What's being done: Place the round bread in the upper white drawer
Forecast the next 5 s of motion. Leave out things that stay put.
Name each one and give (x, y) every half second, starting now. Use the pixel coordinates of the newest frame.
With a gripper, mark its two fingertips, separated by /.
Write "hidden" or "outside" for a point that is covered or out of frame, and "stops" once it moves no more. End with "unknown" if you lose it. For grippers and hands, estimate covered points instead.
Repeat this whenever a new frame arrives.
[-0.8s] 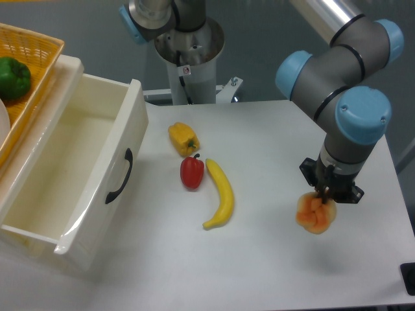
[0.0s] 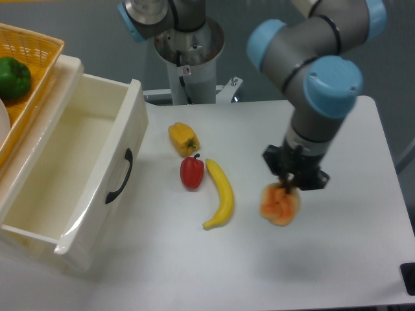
round bread: (279, 204) (219, 196) (158, 179) (102, 162) (84, 156) (79, 156) (80, 155) (70, 165) (56, 179) (63, 187) (62, 187)
gripper: (285, 186)/(283, 185) (223, 176)/(222, 175) (164, 160)/(163, 159) (111, 143)/(109, 142) (93, 138)/(91, 136) (92, 141)/(84, 134) (100, 147)/(67, 119) (89, 143)/(58, 114) (82, 139)/(51, 109) (114, 146)/(80, 118) (185, 152)/(153, 127)

